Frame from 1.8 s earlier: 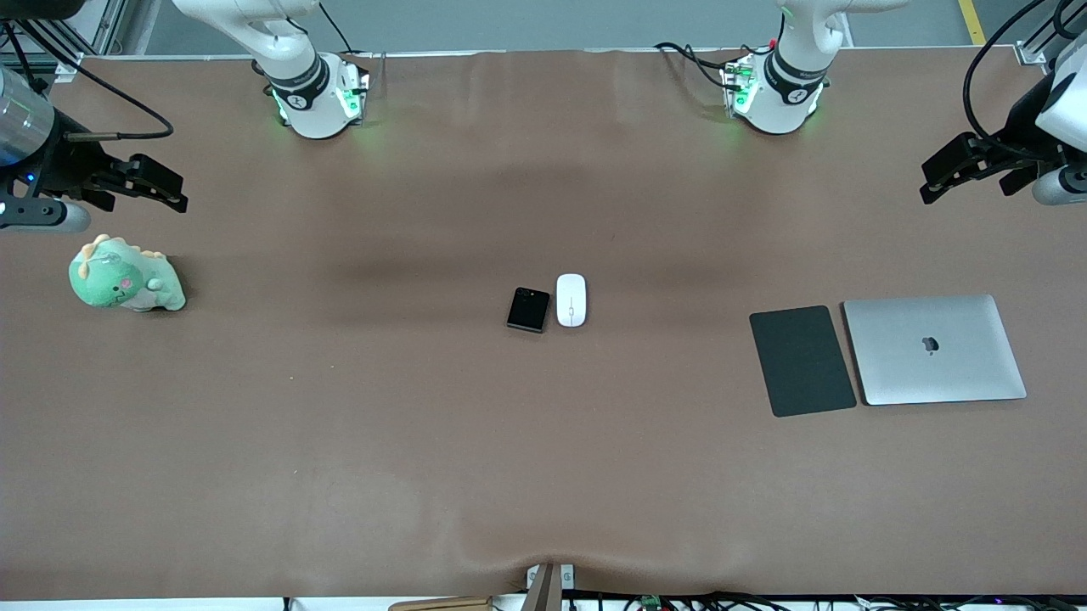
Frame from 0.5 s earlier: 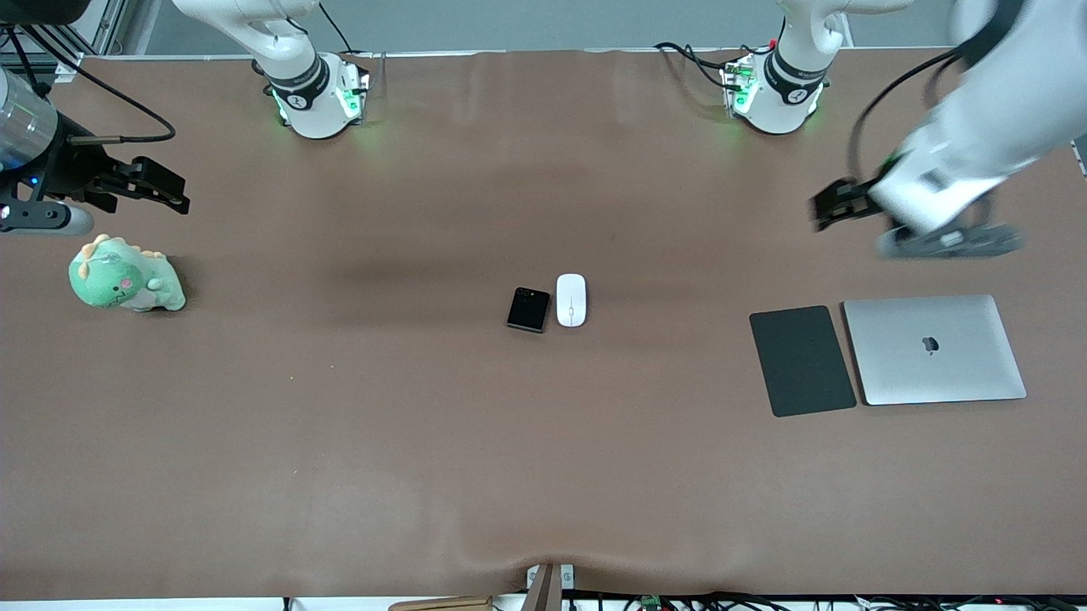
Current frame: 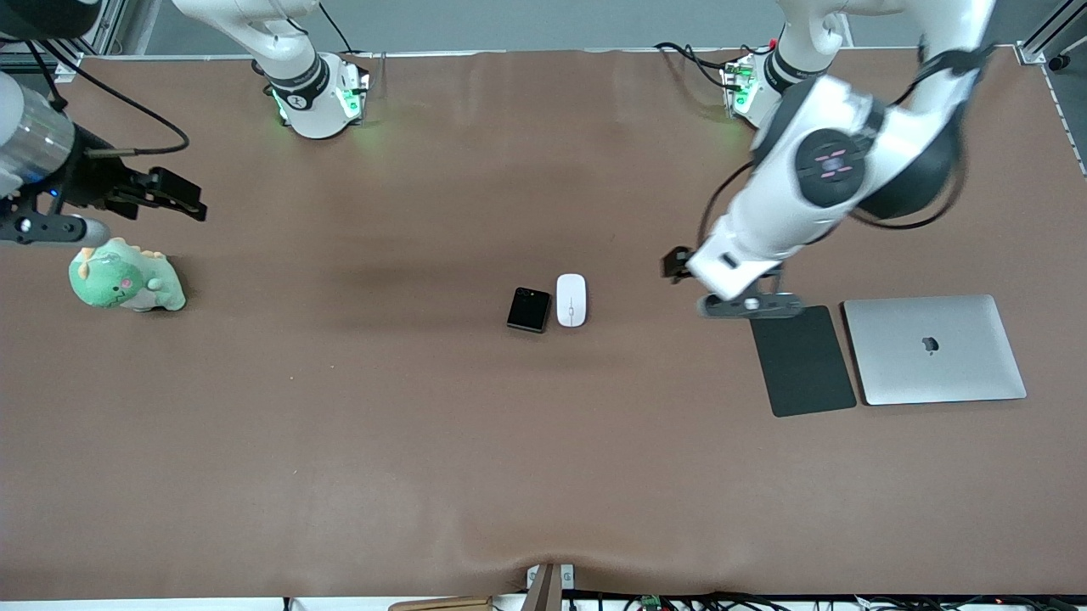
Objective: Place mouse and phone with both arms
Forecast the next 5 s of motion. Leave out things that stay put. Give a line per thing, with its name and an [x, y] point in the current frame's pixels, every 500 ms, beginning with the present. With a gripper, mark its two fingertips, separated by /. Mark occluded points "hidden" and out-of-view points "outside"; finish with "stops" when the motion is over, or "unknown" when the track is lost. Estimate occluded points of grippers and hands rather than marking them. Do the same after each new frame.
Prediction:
white computer mouse: [571, 299] [571, 299] hidden hidden hidden hidden hidden hidden hidden hidden [790, 363]
robot's left gripper: [674, 280]/[730, 279] [592, 292]/[641, 291] [560, 299]/[604, 297] [550, 301]/[593, 299] [548, 300]/[589, 298] [553, 302]/[589, 301] [554, 302]/[588, 301] [557, 303]/[585, 302] [564, 311]/[592, 310] [620, 336]/[651, 335] [749, 371]/[782, 371]
robot's right gripper: [142, 214]/[205, 215] [213, 254]/[269, 254] [292, 306]/[344, 304] [310, 312]/[359, 310] [314, 314]/[362, 310] [315, 325]/[364, 312] [356, 314]/[406, 305] [373, 329]/[424, 324] [407, 324]/[457, 324] [445, 331]/[493, 331] [489, 321]/[534, 326]

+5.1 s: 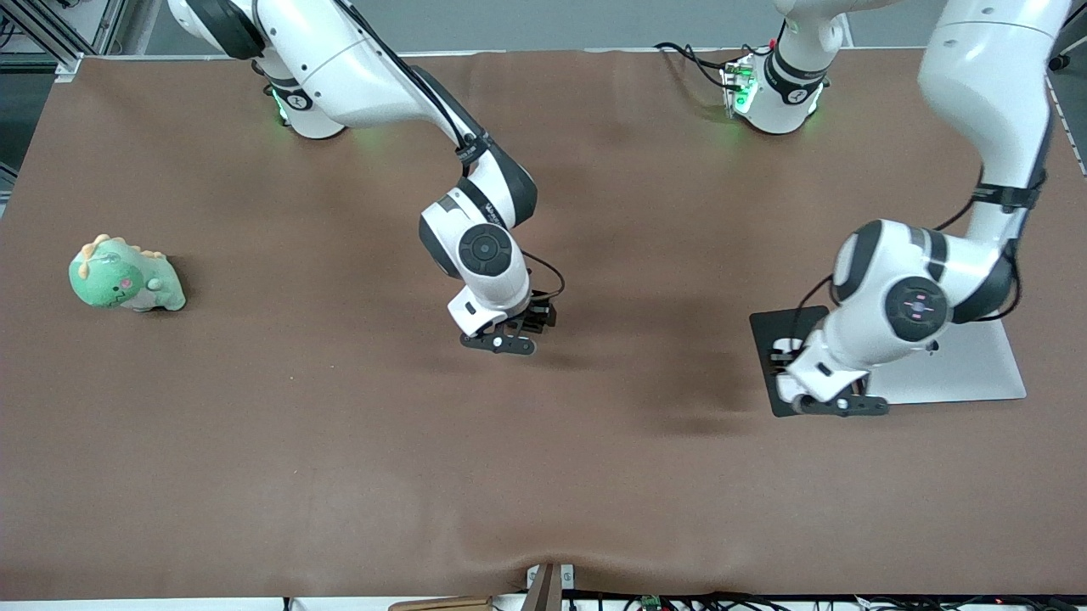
small black phone: [528, 309] [528, 309] [528, 309] [501, 315] [467, 323] [433, 331] [341, 338] [268, 328] [203, 319] [208, 320] [213, 320]
robot's left gripper: [773, 372]/[806, 373] [819, 361]/[849, 362] [796, 362]/[824, 363] [790, 360]/[818, 361] [806, 370]/[852, 372] [925, 353]/[989, 348] [975, 270]/[1052, 260] [974, 225]/[1051, 215] [950, 215]/[1026, 208] [947, 210]/[1023, 202] [939, 211]/[1013, 203]
robot's right gripper: [495, 319]/[539, 325] [503, 315]/[546, 322] [506, 317]/[547, 326] [505, 317]/[547, 325] [508, 325]/[543, 332] [430, 342]/[470, 352] [305, 352]/[345, 364] [244, 341]/[282, 347] [181, 333]/[217, 335] [189, 337]/[223, 337] [193, 334]/[226, 334]

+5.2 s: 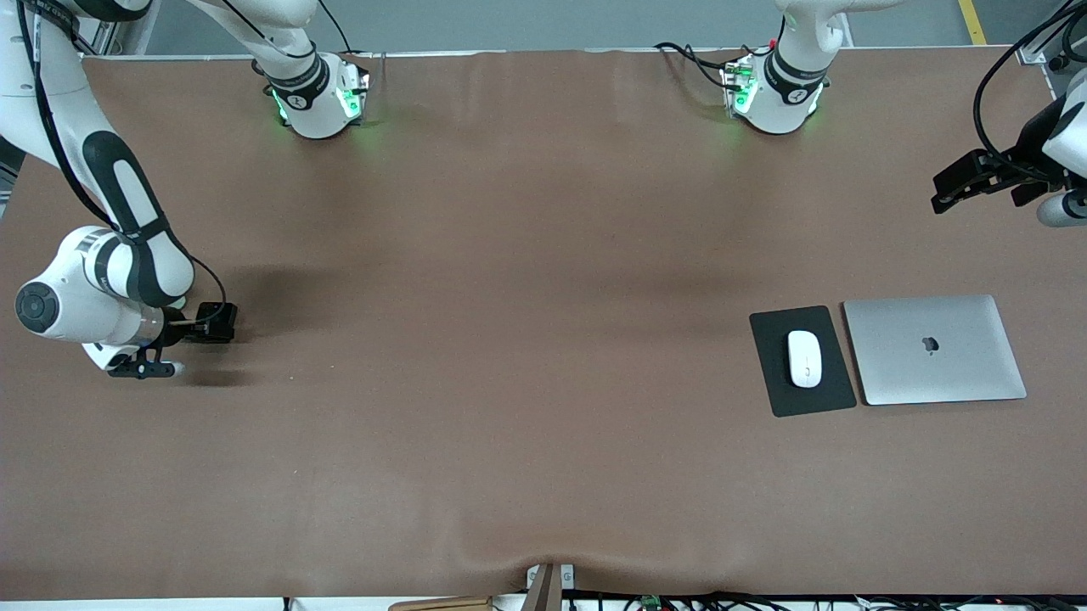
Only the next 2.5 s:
robot's right gripper: [189, 334]/[229, 333] [201, 345]/[243, 343] [182, 338]/[232, 337] [175, 287]/[234, 287] [148, 259]/[212, 258] [91, 231]/[160, 231]

